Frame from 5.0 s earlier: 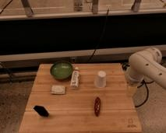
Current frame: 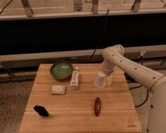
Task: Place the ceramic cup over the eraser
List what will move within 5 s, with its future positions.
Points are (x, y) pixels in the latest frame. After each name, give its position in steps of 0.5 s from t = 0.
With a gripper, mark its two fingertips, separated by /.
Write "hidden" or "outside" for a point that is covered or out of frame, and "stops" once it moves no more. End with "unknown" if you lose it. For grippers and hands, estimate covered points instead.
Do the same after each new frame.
white cup: (100, 79) (99, 80) (98, 80) (97, 81) (96, 81) (95, 81) (94, 82) (93, 82) (91, 83) (90, 83) (89, 83)
robot's right gripper: (107, 85)/(99, 72) (107, 86)/(99, 74) (106, 86)/(99, 75) (103, 83)/(100, 78) (103, 81)/(102, 80) (103, 81)/(102, 80) (103, 81)/(102, 80) (100, 80)/(99, 79) (97, 80)/(96, 79) (93, 80)/(92, 79) (90, 80)/(89, 79)

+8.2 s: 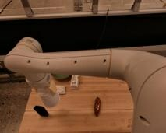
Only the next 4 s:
white cup: (49, 98) (43, 103) (39, 104) (35, 105) (36, 107) (37, 109) (40, 111) (41, 112) (44, 111)
robot's right gripper: (48, 95)/(46, 95) (42, 99)/(40, 99) (38, 100)/(36, 100) (34, 101)/(32, 102) (34, 103)/(32, 103) (36, 106)/(34, 106) (41, 107)/(33, 108) (48, 107)/(28, 108) (49, 105)/(27, 107)

